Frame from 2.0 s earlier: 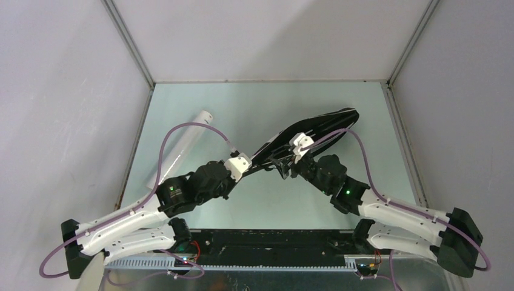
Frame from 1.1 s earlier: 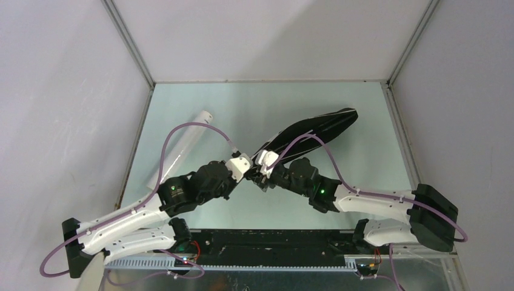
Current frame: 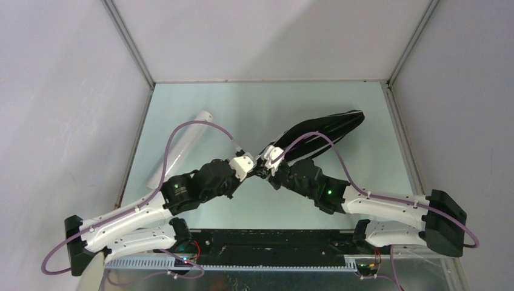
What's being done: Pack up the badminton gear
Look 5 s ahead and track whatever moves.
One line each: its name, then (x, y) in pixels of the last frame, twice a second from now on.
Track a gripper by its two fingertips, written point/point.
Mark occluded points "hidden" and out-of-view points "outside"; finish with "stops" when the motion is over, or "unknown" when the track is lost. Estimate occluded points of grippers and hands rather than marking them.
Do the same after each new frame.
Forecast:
black SPORT racket bag: (299, 145) (301, 147) (300, 147) (300, 147) (300, 146) (301, 146) (298, 149) (300, 148) (301, 149) (302, 151) (306, 156)
robot's left gripper: (242, 179)/(242, 179) (241, 179)/(241, 179) (240, 180)/(240, 180) (240, 180)/(240, 180) (239, 180)/(239, 180) (242, 179)/(242, 179) (239, 181)/(239, 181) (231, 168)/(231, 168) (244, 168)/(244, 168) (245, 172)/(245, 172) (250, 178)/(250, 178)
robot's right gripper: (258, 168)/(259, 167) (283, 153)/(283, 153) (278, 160)/(281, 157) (253, 177)/(257, 167) (249, 171)/(251, 167) (266, 164)/(267, 163) (289, 159)/(290, 157) (274, 165)/(280, 153) (274, 171)/(279, 164) (269, 168)/(269, 167) (284, 158)/(284, 158)

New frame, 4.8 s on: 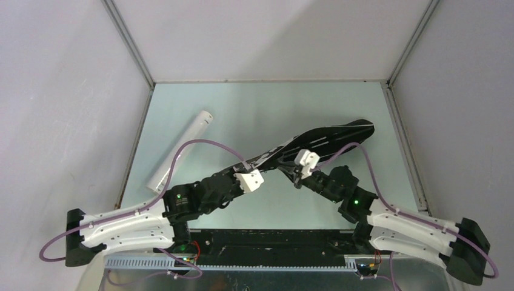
black SPORT racket bag: (301, 151) (312, 162) (314, 163) (314, 161) (314, 160) (314, 160) (314, 160) (312, 160) (300, 158) (292, 156) (285, 152)
robot's left gripper: (245, 174)/(245, 174) (253, 181)/(253, 181) (253, 180)/(253, 180) (251, 179)/(251, 179) (253, 179)/(253, 179) (253, 179)/(253, 179) (253, 179)/(253, 179) (248, 176)/(248, 176) (242, 174)/(242, 174) (238, 173)/(238, 173) (236, 173)/(236, 173)
robot's right gripper: (276, 163)/(276, 163) (282, 155)/(282, 154) (280, 160)/(285, 152) (286, 184)/(290, 169) (269, 187)/(273, 175) (270, 178)/(275, 168) (272, 170)/(272, 170) (290, 162)/(290, 162) (309, 156)/(309, 156) (331, 150)/(331, 150) (338, 140)/(338, 140)

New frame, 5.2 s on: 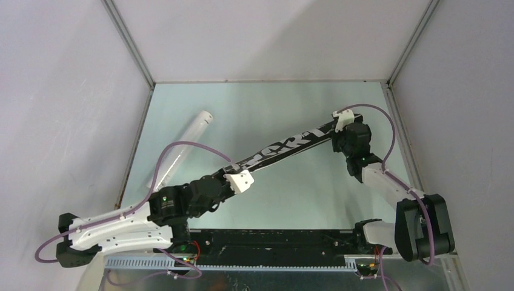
black SPORT racket bag: (282, 151) (278, 151) (277, 153) (275, 152) (274, 150) (282, 159) (296, 174) (296, 174) (296, 174) (292, 178) (285, 185)
robot's left gripper: (235, 174)/(235, 174) (237, 173)/(237, 173) (233, 172)/(233, 172) (232, 173)/(232, 173) (233, 174)/(233, 174) (222, 158)/(240, 180) (246, 152)/(262, 175) (286, 162)/(299, 183) (295, 159)/(306, 179) (293, 161)/(303, 182) (294, 169)/(302, 191)
robot's right gripper: (336, 135)/(336, 135) (336, 131)/(336, 131) (331, 138)/(331, 138) (334, 139)/(334, 139) (333, 127)/(333, 127) (342, 123)/(342, 123) (339, 136)/(350, 136) (355, 149)/(364, 159) (350, 146)/(353, 151) (347, 137)/(347, 138) (339, 138)/(339, 138)

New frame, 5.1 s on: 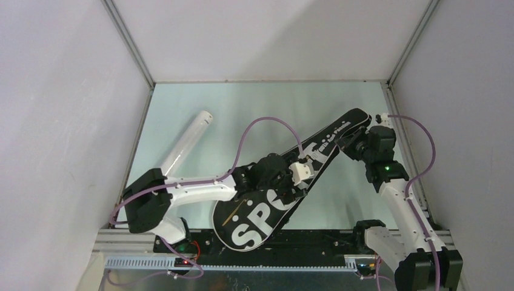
black SPORT racket bag: (284, 187) (284, 187) (281, 181) (274, 180) (267, 180) (259, 180) (257, 179) (254, 180) (252, 183) stops
robot's left gripper: (297, 171)/(304, 194) (303, 174)/(310, 197) (302, 182)/(302, 182) (280, 175)/(280, 175) (273, 175)/(273, 175) (275, 180)/(275, 180) (280, 169)/(280, 169) (278, 172)/(278, 172) (274, 181)/(274, 181) (273, 174)/(273, 174) (273, 177)/(273, 177)
robot's right gripper: (337, 141)/(337, 141) (336, 141)/(336, 141) (335, 142)/(336, 142) (331, 144)/(343, 139) (305, 176)/(309, 158) (299, 170)/(301, 160) (309, 137)/(309, 137) (321, 123)/(321, 123) (319, 141)/(331, 133) (314, 165)/(329, 161) (307, 167)/(316, 171)

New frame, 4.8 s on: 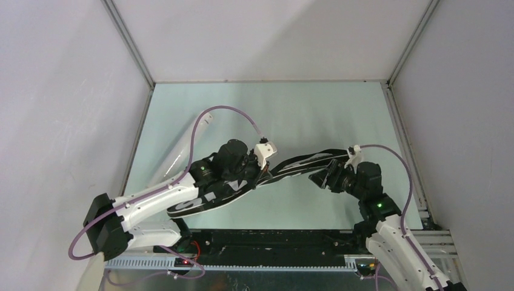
robot's left gripper: (272, 176)/(272, 176) (273, 177)/(273, 177) (273, 177)/(273, 177) (271, 174)/(271, 174) (265, 176)/(265, 176) (265, 176)/(265, 176) (267, 180)/(267, 180) (268, 182)/(268, 182) (268, 180)/(268, 180) (263, 177)/(263, 177) (262, 182)/(262, 182)
robot's right gripper: (309, 176)/(320, 178) (305, 165)/(313, 169) (303, 166)/(306, 168) (308, 168)/(308, 168) (331, 164)/(331, 164) (299, 172)/(310, 170) (298, 169)/(307, 172) (301, 168)/(305, 171) (304, 170)/(304, 170) (320, 171)/(320, 171) (300, 177)/(307, 174)

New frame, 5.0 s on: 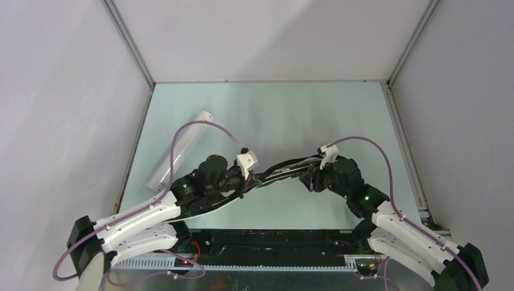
black SPORT racket bag: (244, 184) (248, 185) (251, 187) (251, 185) (250, 178) (249, 178) (249, 178) (247, 179) (246, 178) (241, 176) (236, 177)
robot's left gripper: (262, 182)/(262, 182) (269, 193)/(269, 193) (269, 190)/(269, 190) (268, 185)/(268, 185) (267, 179)/(267, 179) (267, 180)/(267, 180) (268, 180)/(268, 180) (265, 179)/(265, 179) (261, 179)/(261, 179) (252, 166)/(252, 166) (251, 169)/(251, 169)
robot's right gripper: (300, 177)/(306, 174) (302, 183)/(311, 182) (305, 178)/(312, 179) (304, 179)/(311, 181) (305, 177)/(312, 181) (296, 168)/(302, 172) (299, 167)/(303, 169) (308, 168)/(308, 168) (312, 168)/(312, 168) (294, 176)/(300, 164) (294, 170)/(296, 158)

